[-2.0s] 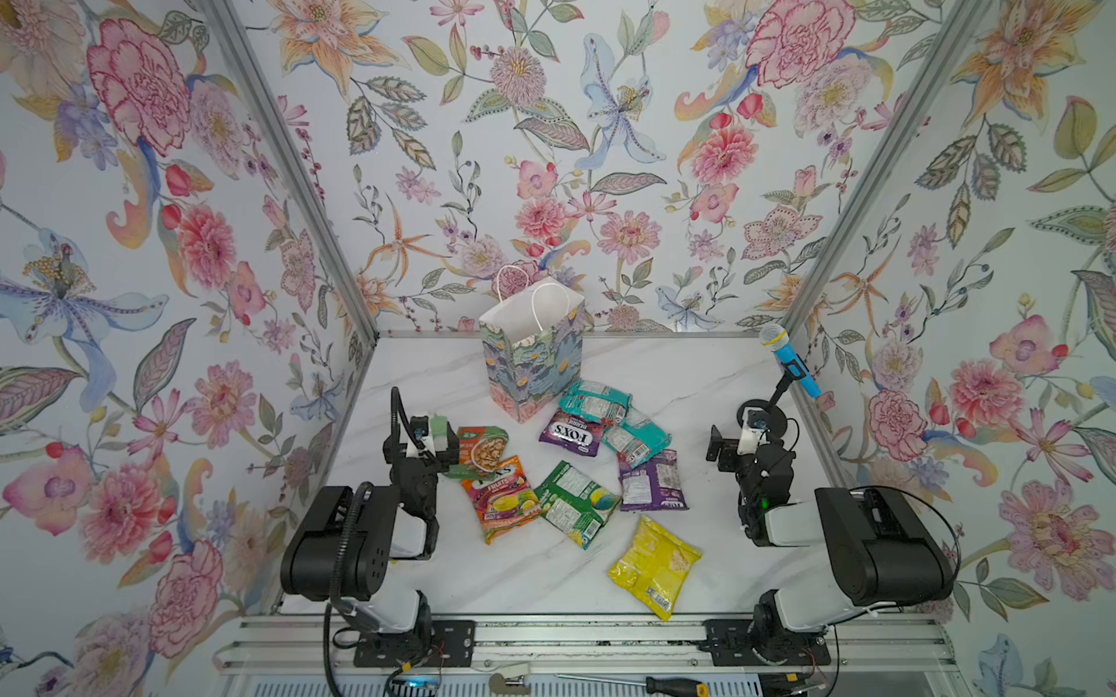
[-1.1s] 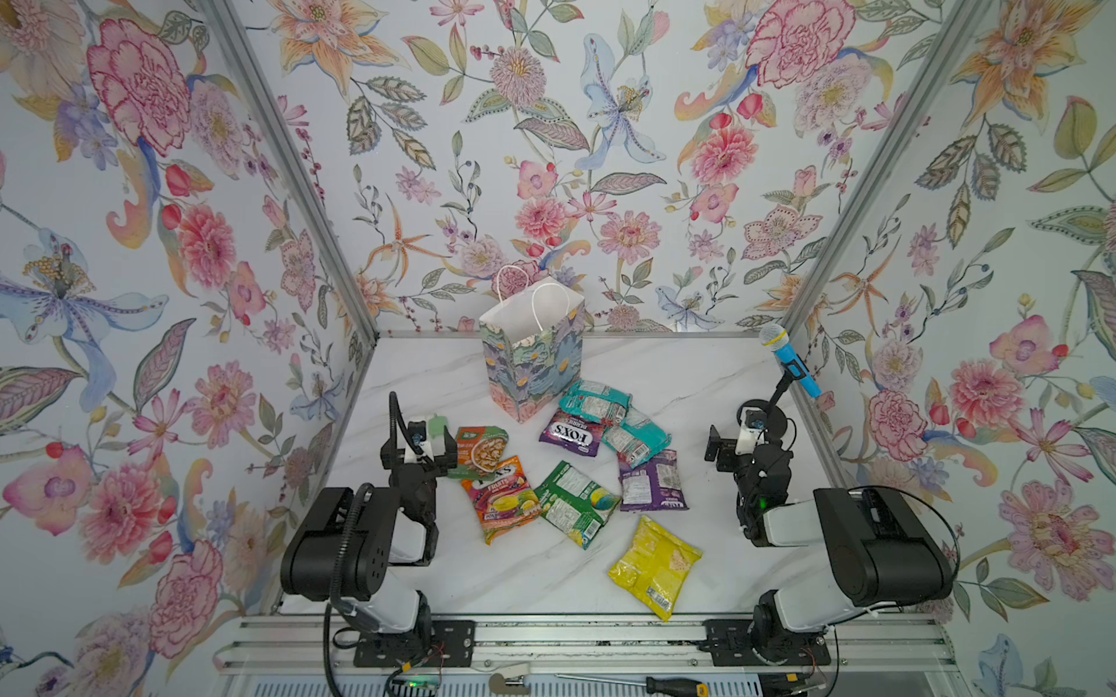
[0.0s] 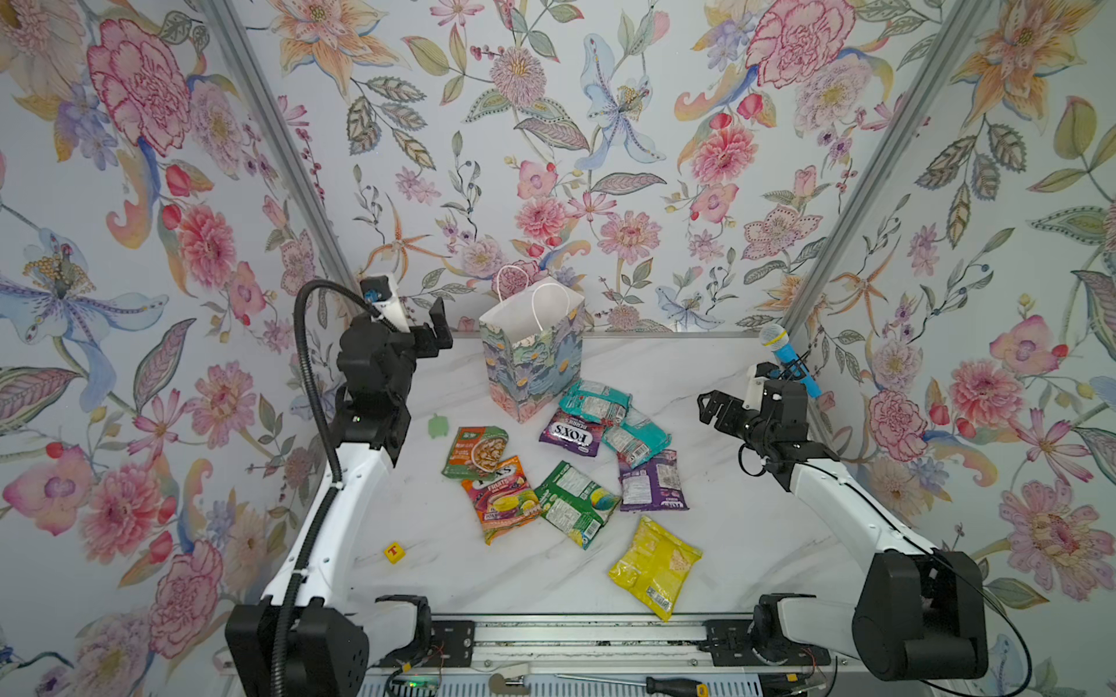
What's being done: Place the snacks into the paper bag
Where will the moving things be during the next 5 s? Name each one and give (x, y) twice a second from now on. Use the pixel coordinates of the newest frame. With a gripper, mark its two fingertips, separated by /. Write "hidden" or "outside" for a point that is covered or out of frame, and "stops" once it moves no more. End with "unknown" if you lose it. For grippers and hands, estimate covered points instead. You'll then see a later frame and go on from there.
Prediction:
patterned paper bag: (532, 348) (532, 348) (532, 348) (532, 348) (532, 348) (533, 347) (531, 337) (525, 329) (467, 349) (424, 363) (417, 374)
robot's left gripper: (385, 305)/(439, 301) (447, 300)/(480, 304) (471, 285)/(494, 292) (481, 297)/(504, 304) (484, 304)/(505, 310) (492, 306)/(496, 307) (504, 300)/(504, 300) (484, 300)/(485, 300) (422, 340)/(422, 340) (378, 367)/(378, 367) (367, 374)/(368, 374)
robot's right gripper: (700, 398)/(737, 412) (682, 415)/(718, 424) (680, 418)/(716, 427) (680, 419)/(716, 428) (679, 419)/(716, 428) (679, 419)/(714, 428) (676, 418)/(711, 427) (641, 432)/(677, 433) (591, 460)/(625, 452) (514, 481)/(545, 467) (492, 466)/(522, 453)

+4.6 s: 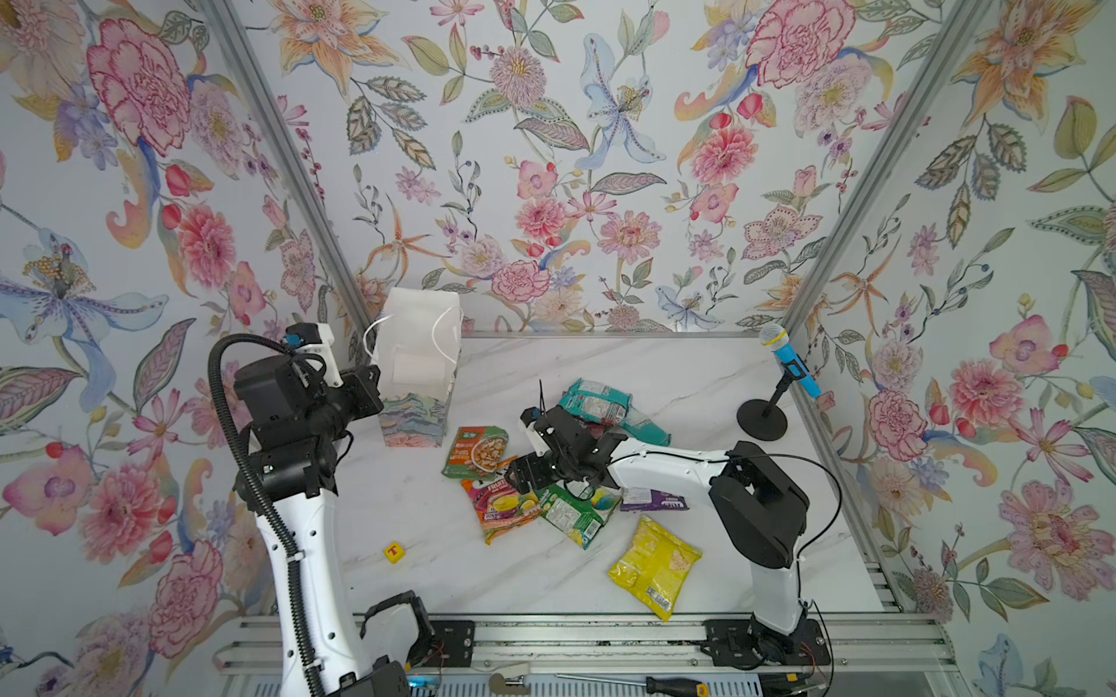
green and orange soup packet: (474, 451) (474, 451) (476, 451) (477, 450) (478, 448) (479, 446) (482, 443) (485, 441) (485, 441) (485, 441) (494, 438)
orange Fox's candy packet: (500, 497) (500, 497) (502, 502) (503, 502) (504, 502) (510, 499) (535, 488) (567, 477) stops
robot's right gripper: (507, 478)/(538, 465) (495, 468)/(526, 455) (514, 481)/(525, 476) (561, 460)/(562, 460) (523, 487)/(539, 483) (519, 489)/(520, 489) (553, 464)/(553, 464) (599, 454)/(614, 457) (526, 430)/(542, 429) (510, 446)/(526, 445) (500, 446)/(512, 445)

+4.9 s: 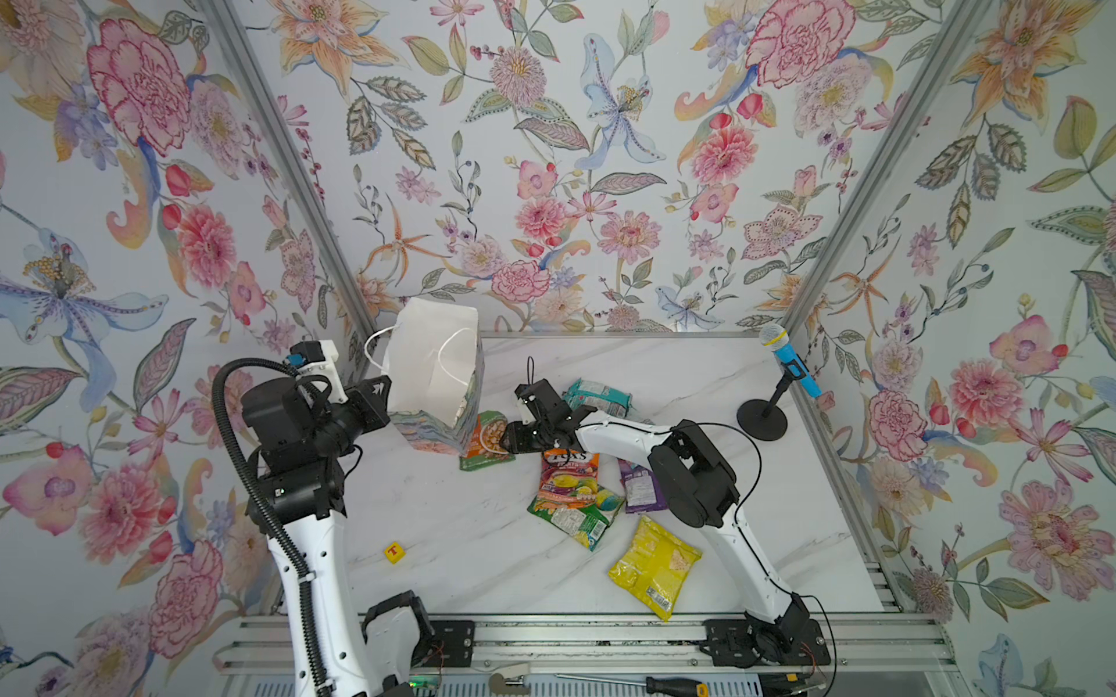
patterned paper bag: (434, 376) (438, 383) (446, 397) (459, 417) (470, 435) stops
green and orange soup packet: (485, 441) (530, 427) (571, 420) (579, 435) (582, 450) (582, 455) (582, 455) (581, 455) (573, 426) (561, 377) (542, 334)
robot's left gripper: (386, 379)/(387, 379) (389, 382)/(390, 381) (400, 398)/(401, 397) (431, 414)/(433, 413) (428, 425)/(444, 416) (416, 402)/(440, 397) (430, 408)/(451, 405) stops
robot's right gripper: (499, 444)/(515, 443) (516, 450)/(517, 450) (573, 423)/(574, 423) (602, 445)/(602, 445) (603, 451)/(613, 454) (610, 443)/(626, 448) (608, 455)/(623, 461) (600, 457)/(612, 465) (603, 448)/(604, 449) (588, 395)/(588, 395) (553, 332)/(554, 332)

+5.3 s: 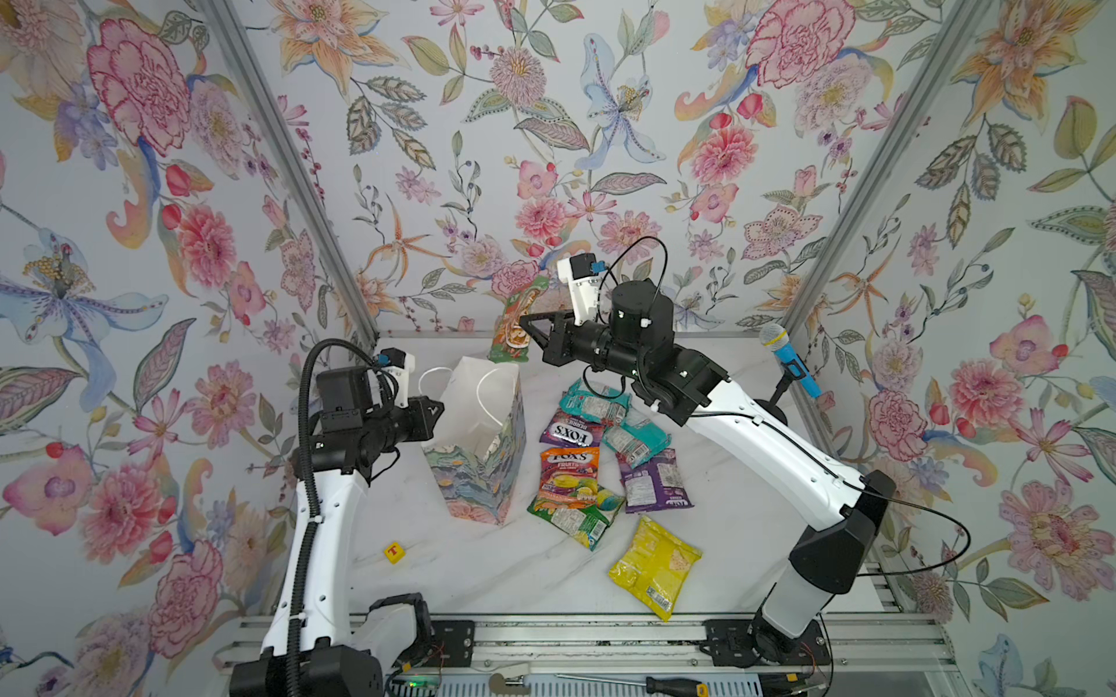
green and orange soup packet: (516, 322) (491, 356) (491, 345) (482, 342) (477, 359) (489, 377) (484, 404) (473, 442) stops
robot's right gripper: (522, 321)/(523, 321) (491, 355)/(491, 355) (501, 364)/(502, 364) (480, 321)/(481, 321) (470, 356)/(471, 356) (487, 380)/(488, 380) (484, 380)/(498, 373) (548, 370)/(568, 365) (647, 463)/(669, 467) (666, 533)/(697, 544) (661, 568)/(685, 584)

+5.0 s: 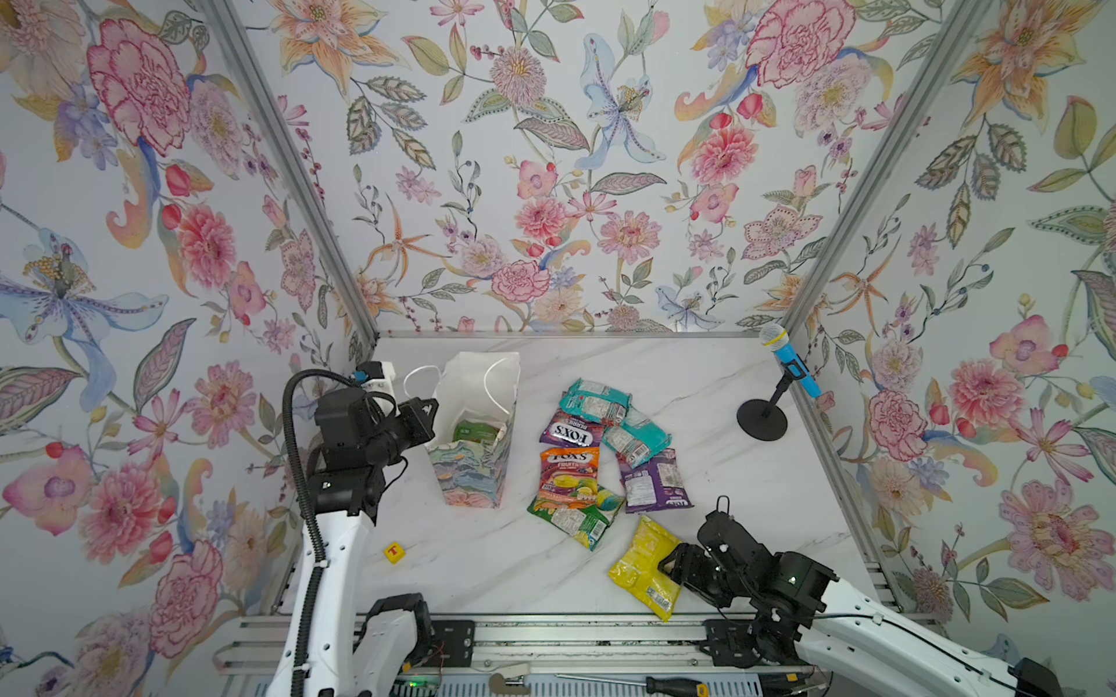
yellow snack packet: (652, 565) (638, 559) (626, 518) (609, 468) (578, 387) (532, 327) (489, 327) (491, 363) (495, 377) (484, 400) (474, 434)
robot's right gripper: (661, 568)/(685, 584) (655, 557)/(662, 562) (649, 528)/(650, 529) (624, 461)/(625, 461) (591, 384)/(592, 384) (546, 324)/(547, 324) (497, 317)/(498, 317) (498, 362)/(499, 361) (503, 369)/(504, 368) (494, 385)/(497, 384) (500, 367)/(522, 359)

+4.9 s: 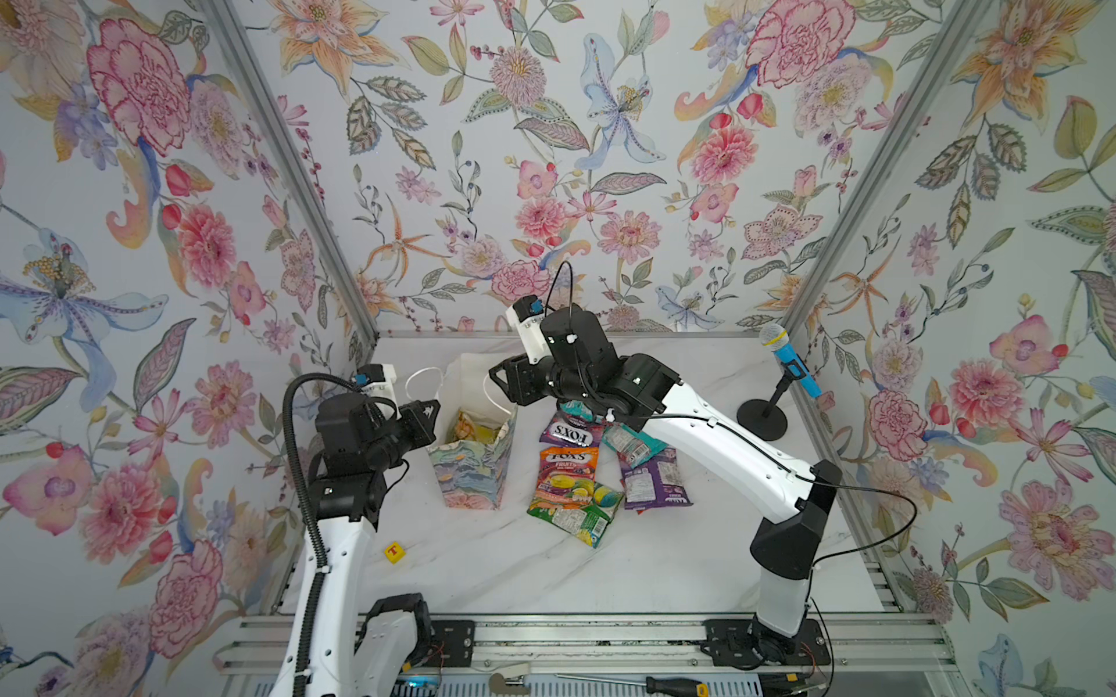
orange Fox's candy packet: (565, 479) (565, 479) (565, 479) (565, 479) (565, 479) (566, 473) (568, 440) (571, 408) (568, 373) (539, 333) (512, 305)
robot's right gripper: (491, 374)/(512, 366) (563, 372)/(586, 367) (610, 431)/(631, 434) (603, 462)/(621, 467) (587, 472)/(603, 479) (577, 473)/(591, 481) (581, 472)/(581, 472) (581, 435)/(581, 435) (583, 357)/(584, 358) (545, 309)/(546, 309) (523, 289)/(524, 289)

